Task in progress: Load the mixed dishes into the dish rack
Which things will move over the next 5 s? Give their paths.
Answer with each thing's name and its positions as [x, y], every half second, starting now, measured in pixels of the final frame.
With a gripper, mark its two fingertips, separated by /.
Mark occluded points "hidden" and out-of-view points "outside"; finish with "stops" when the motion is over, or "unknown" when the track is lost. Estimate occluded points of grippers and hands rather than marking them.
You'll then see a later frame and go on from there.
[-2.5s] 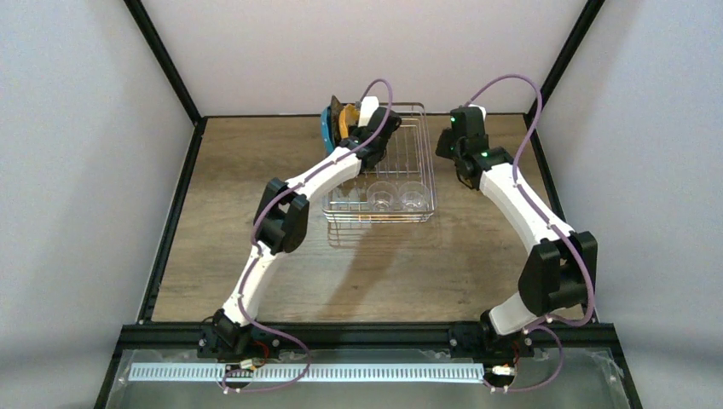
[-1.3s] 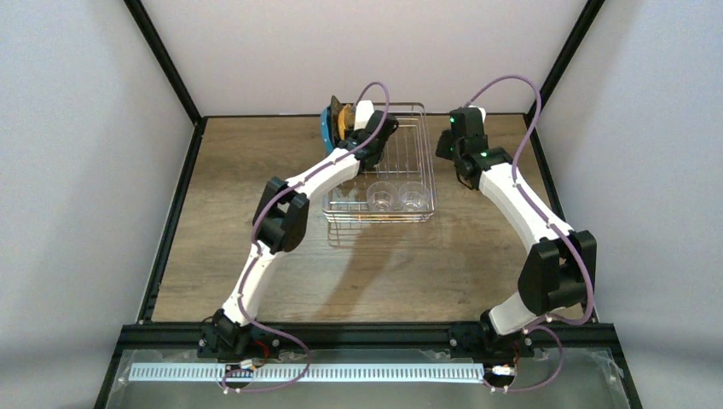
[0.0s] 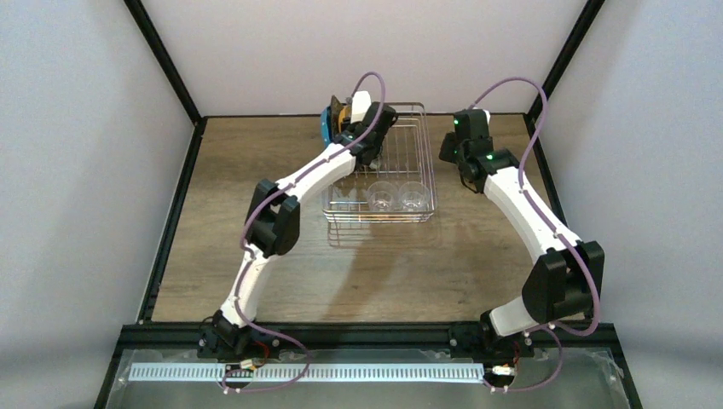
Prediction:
pale green ceramic bowl: hidden hidden [481, 171] [481, 171] [481, 171] [481, 171] [481, 171] [481, 171] [483, 167] [475, 151] [451, 134]
right gripper: [445, 157]/[454, 153] [450, 159]/[460, 155] [454, 161]/[465, 158] [457, 162]/[469, 161] [458, 162]/[470, 164] [461, 163]/[469, 165] [462, 162]/[468, 164] [463, 161]/[468, 163] [464, 156]/[469, 158] [459, 139]/[463, 141] [442, 121]/[445, 125]

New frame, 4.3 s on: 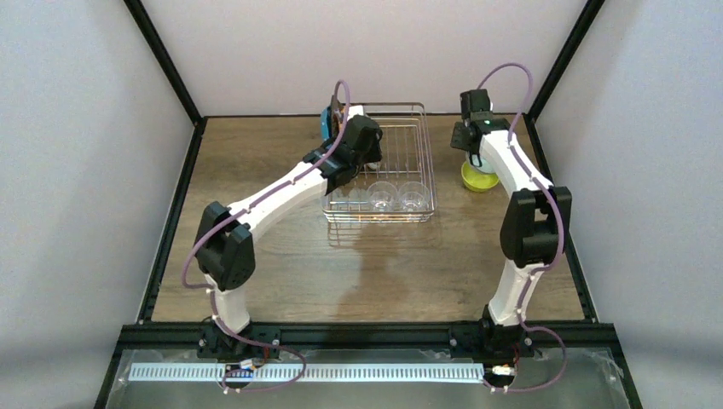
pale green ceramic bowl: [485, 160] [461, 136] [437, 132] [412, 128] [392, 124] [389, 124] [385, 124] [382, 126] [378, 128] [377, 130] [376, 133]
left gripper: [365, 149]/[377, 150] [364, 145]/[376, 147] [363, 138]/[369, 144] [362, 132]/[362, 142] [362, 126]/[356, 140] [366, 125]/[359, 139] [368, 124]/[361, 137] [366, 124]/[361, 134] [365, 123]/[361, 131] [363, 129]/[360, 134] [361, 133]/[359, 138]
right gripper: [465, 149]/[470, 151] [448, 123]/[452, 127] [432, 119]/[435, 122] [415, 114]/[417, 118] [401, 111]/[403, 114] [399, 110]/[401, 113] [396, 110]/[398, 114] [392, 112]/[394, 116] [387, 114]/[390, 118] [385, 115]/[387, 119] [385, 120]/[387, 123]

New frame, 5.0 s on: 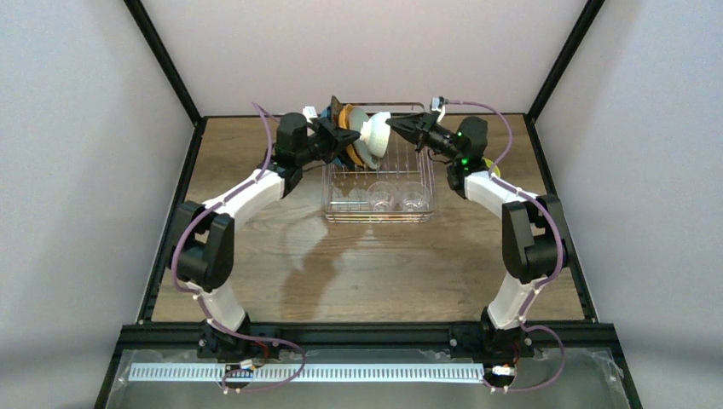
left gripper: [361, 133]/[359, 138] [363, 131]/[360, 136] [364, 128]/[361, 133] [366, 124]/[363, 129] [374, 113]/[372, 117] [384, 98]/[382, 102] [382, 102]/[380, 105] [381, 97]/[378, 101] [381, 98]/[378, 102] stops

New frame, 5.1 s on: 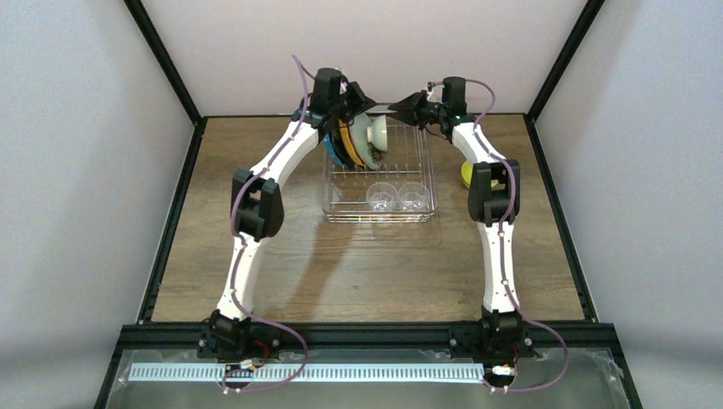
lime green bowl: [480, 174] [480, 174] [480, 174] [480, 174] [480, 174] [480, 174] [480, 174] [484, 174] [468, 150] [432, 131] [411, 127]
left gripper: [376, 102]/[374, 105] [372, 92]/[370, 95] [373, 98]/[371, 102] [377, 115]/[375, 119] stops
right gripper: [387, 106]/[389, 115] [407, 95]/[412, 103] [431, 110]/[439, 118] [451, 146]/[459, 155] [456, 157]/[466, 167] [456, 160]/[468, 169] [458, 163]/[469, 170] [464, 166]/[470, 169] [453, 139]/[456, 142] [426, 119]/[428, 122] [410, 114]/[412, 118]

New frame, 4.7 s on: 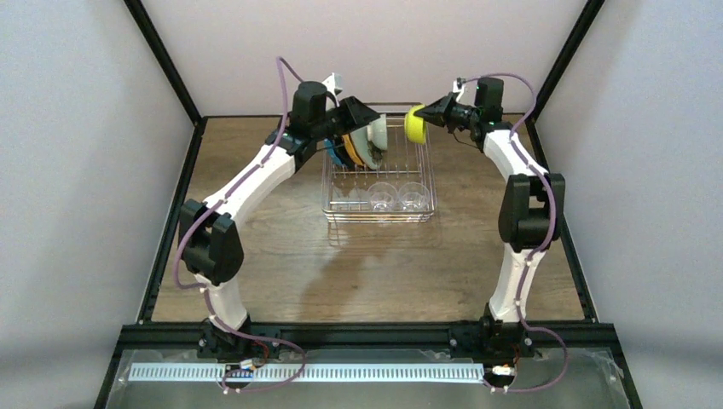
lime green bowl: [416, 124] [408, 129] [402, 132] stops

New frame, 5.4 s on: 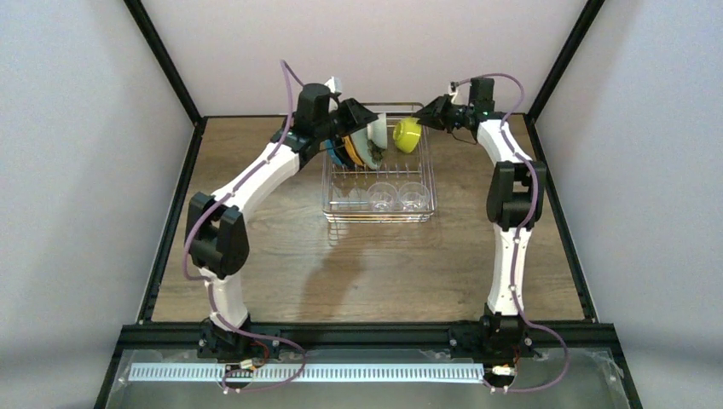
left gripper: [378, 115]/[376, 119] [374, 118]/[372, 121] [369, 121]/[367, 124] [364, 122]/[362, 125] [362, 123]/[360, 126] [361, 124]/[359, 128] [362, 125]/[360, 129] [363, 125]/[361, 128] [364, 124]/[361, 128] [361, 125]/[359, 128] [317, 125]/[315, 130]
right gripper: [412, 114]/[418, 123] [414, 110]/[420, 118] [411, 104]/[418, 111] [392, 110]/[398, 116] [383, 121]/[389, 127] [382, 124]/[387, 128] [385, 124]/[389, 127] [389, 125]/[394, 128] [396, 119]/[402, 124] [405, 113]/[413, 119] [429, 124]/[438, 129]

